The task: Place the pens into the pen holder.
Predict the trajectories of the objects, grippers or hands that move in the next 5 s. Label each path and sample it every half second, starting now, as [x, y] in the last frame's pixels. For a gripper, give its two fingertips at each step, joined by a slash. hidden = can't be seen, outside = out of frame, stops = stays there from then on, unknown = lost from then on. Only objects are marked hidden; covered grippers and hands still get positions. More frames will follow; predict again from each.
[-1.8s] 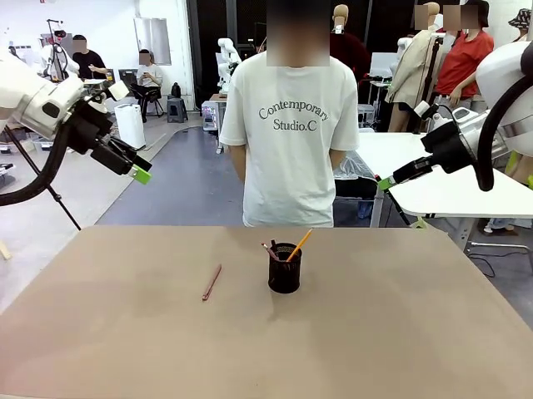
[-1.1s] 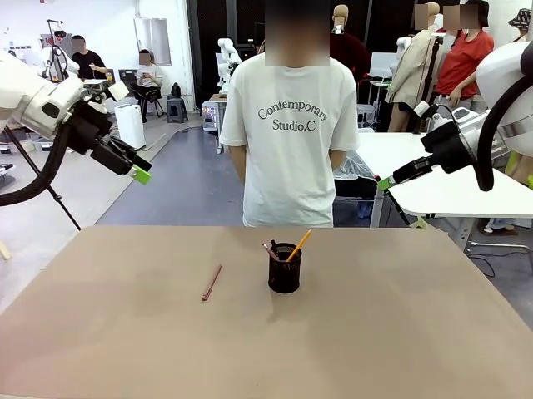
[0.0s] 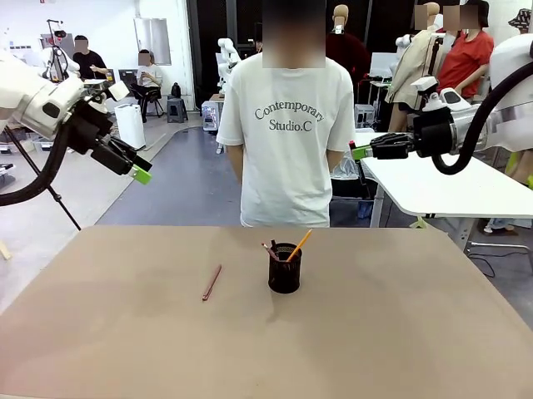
black pen with red end: [361, 169] [360, 165] [347, 176] [317, 195] [295, 210] [286, 217] [287, 224] [289, 229] [287, 239] [284, 251] [282, 264]
robot's right gripper: [351, 153]/[352, 154] [352, 150]/[352, 152] [342, 164]/[342, 165] [311, 183]/[312, 184] [284, 198]/[285, 199] [280, 202]/[281, 204] [281, 210]/[281, 211] [283, 215]/[284, 216] [283, 213]/[286, 218] [286, 207]/[293, 216] [290, 198]/[296, 210]

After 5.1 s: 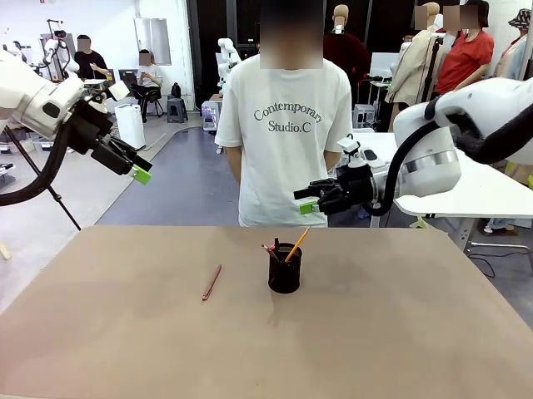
robot's left gripper: [149, 180]/[150, 167] [149, 180]/[150, 167] [149, 180]/[150, 167] [149, 180]/[150, 167] [149, 180]/[150, 167] [149, 180]/[150, 167] [149, 180]/[150, 167] [154, 184]/[152, 173] [186, 211]/[167, 199] [190, 238]/[170, 223] [188, 238]/[167, 223]
robot's right gripper: [292, 197]/[298, 209] [321, 190]/[324, 203] [368, 177]/[372, 192] [388, 170]/[392, 184] stops

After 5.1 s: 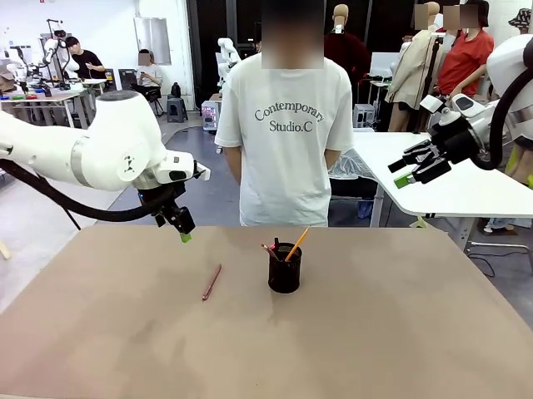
pink pen: [212, 283] [212, 283] [212, 283] [212, 283] [212, 283] [212, 283] [212, 283] [211, 283] [206, 283] [214, 272] [243, 238]
robot's left gripper: [187, 240]/[164, 224] [203, 245]/[174, 235] [211, 258]/[183, 246] [224, 267]/[195, 260] [225, 268]/[197, 261] [226, 276]/[198, 268] [226, 275]/[199, 267] [219, 273]/[207, 270] [214, 272]/[211, 271] [221, 265]/[218, 264] [248, 225]/[245, 225]

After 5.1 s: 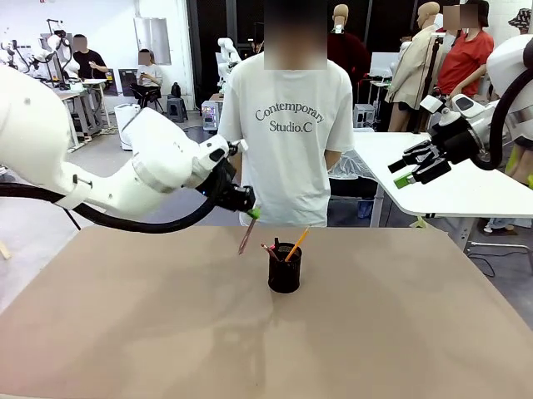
pink pen: [250, 230] [236, 229] [230, 231] [227, 219] [229, 194] [240, 193] [251, 193] [262, 192] [276, 205] [290, 218] [290, 252]
robot's left gripper: [257, 216]/[255, 216] [245, 214]/[244, 214] [241, 214]/[241, 213] [239, 209]/[239, 209] [237, 178]/[237, 177] [252, 163]/[252, 161] [261, 166]/[261, 164] [267, 177]/[267, 175] [281, 196]/[282, 193] [292, 204]/[293, 202] [295, 216]/[298, 210]

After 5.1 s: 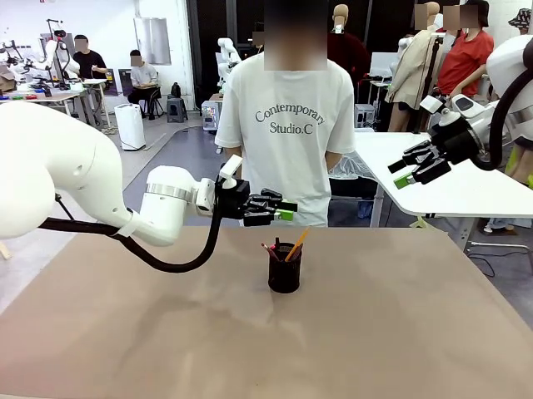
robot's left gripper: [294, 217]/[298, 208] [288, 222]/[297, 203] [286, 226]/[296, 205] [287, 226]/[297, 205] [283, 225]/[294, 205] [257, 218]/[272, 203] [219, 200]/[226, 183] [192, 198]/[195, 178] [181, 196]/[182, 176] stops

